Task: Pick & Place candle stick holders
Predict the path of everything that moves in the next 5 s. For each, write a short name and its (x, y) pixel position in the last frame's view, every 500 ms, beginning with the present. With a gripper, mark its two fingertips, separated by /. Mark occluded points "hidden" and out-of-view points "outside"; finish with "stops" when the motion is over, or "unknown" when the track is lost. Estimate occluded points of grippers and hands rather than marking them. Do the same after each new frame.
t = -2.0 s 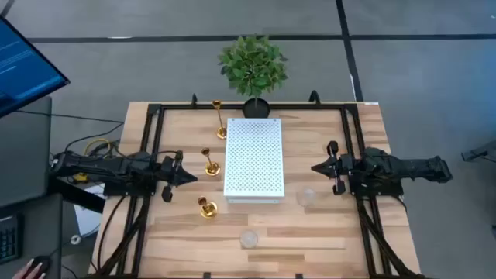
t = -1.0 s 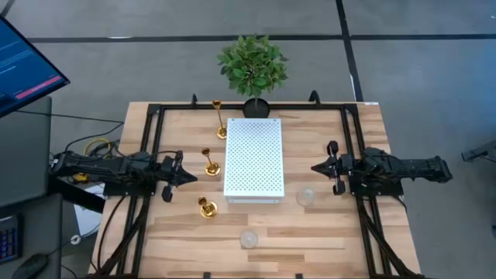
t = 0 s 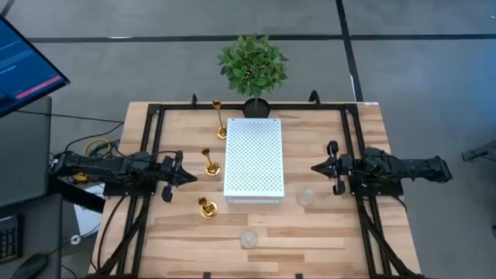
robot's left gripper: (198, 179)/(198, 180) (198, 179)/(198, 179) (198, 179)/(198, 179) (198, 176)/(198, 176) (200, 176)/(200, 176) (203, 169)/(203, 169) (199, 149)/(199, 149) (191, 127)/(191, 127) (202, 143)/(202, 144) (207, 163)/(207, 163) (206, 177)/(205, 177)
robot's right gripper: (311, 168)/(311, 168) (311, 168)/(311, 168) (311, 168)/(311, 168) (311, 168)/(311, 168) (311, 168)/(311, 168) (311, 168)/(311, 168) (311, 162)/(311, 162) (311, 157)/(311, 157) stops

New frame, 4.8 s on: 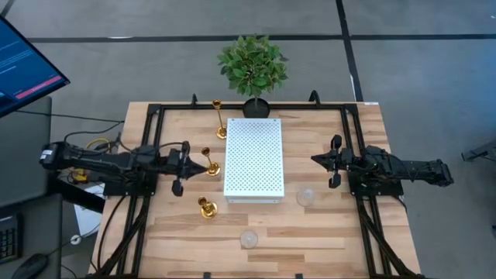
robot's left gripper: (207, 170)/(207, 170) (206, 178)/(206, 178) (207, 170)/(207, 170) (207, 168)/(207, 169) (202, 159)/(202, 159) (191, 127)/(192, 128) (191, 111)/(191, 111) (203, 112)/(203, 112) (207, 119)/(208, 119) (212, 118)/(212, 118) (218, 113)/(220, 119)

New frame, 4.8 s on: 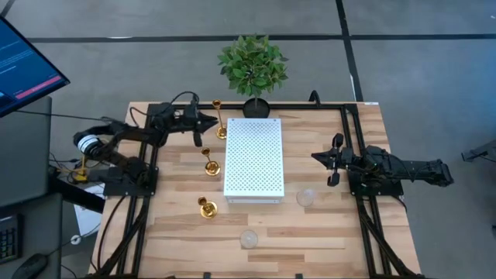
tall gold candlestick holder: (220, 121) (220, 121) (220, 121) (220, 121) (221, 122) (221, 122) (221, 122) (221, 122) (218, 120) (215, 117) (209, 113)
robot's left gripper: (218, 119)/(218, 122) (218, 111)/(220, 120) (219, 111)/(222, 118) (220, 113)/(221, 116) (220, 113)/(220, 115) (221, 111)/(223, 115) (221, 110)/(223, 113) (221, 111)/(223, 114) (222, 112)/(222, 114) (220, 111)/(220, 111) (203, 100)/(204, 101)

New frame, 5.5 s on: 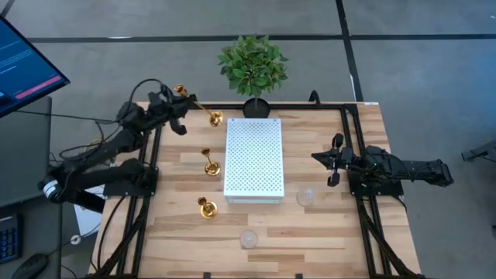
tall gold candlestick holder: (201, 107) (235, 111) (239, 117) stops
robot's left gripper: (198, 97)/(199, 99) (234, 101)/(234, 102) (240, 108)/(241, 110) (240, 109)/(241, 111) (240, 109)/(241, 110) (240, 109)/(241, 113) (240, 107)/(242, 113) (224, 103)/(226, 109) (211, 124)/(212, 126) (204, 146)/(204, 146) (200, 168)/(200, 168)

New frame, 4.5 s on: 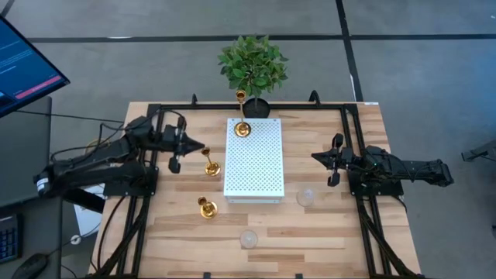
medium gold candlestick holder: (211, 163) (211, 163) (211, 163) (211, 163) (211, 163) (211, 163) (211, 162) (210, 161) (209, 157) (207, 150) (213, 149)
robot's left gripper: (204, 146)/(204, 146) (200, 168)/(200, 168) (202, 170)/(202, 171) (203, 166)/(203, 166) (207, 162)/(207, 166) (211, 162)/(211, 166) (213, 162)/(213, 166) (214, 166)/(214, 166) (212, 160)/(212, 160) (210, 153)/(210, 154) (212, 136)/(212, 137)

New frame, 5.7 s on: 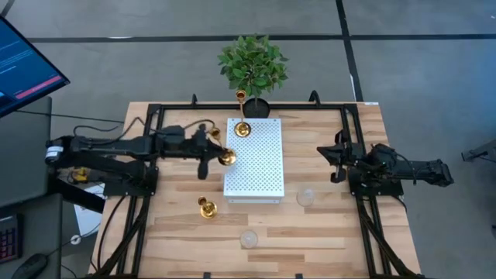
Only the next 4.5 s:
medium gold candlestick holder: (222, 148) (235, 148) (248, 148) (250, 148) (250, 149) (250, 149) (250, 148) (250, 149) (253, 147) (262, 142)
robot's left gripper: (227, 150)/(227, 151) (249, 152)/(249, 153) (254, 151)/(254, 152) (254, 151)/(254, 152) (254, 151)/(254, 152) (253, 151)/(253, 152) (253, 151)/(253, 152) (253, 152)/(253, 153) (253, 151)/(253, 153) (245, 146)/(246, 149)
robot's right gripper: (317, 148)/(317, 148) (316, 148)/(316, 148) (302, 148)/(303, 141) (272, 149)/(272, 143) (252, 145)/(252, 139) (251, 152)/(250, 145) (243, 152)/(243, 146) (243, 148)/(243, 142) (244, 148)/(244, 147) (257, 138)/(257, 138)

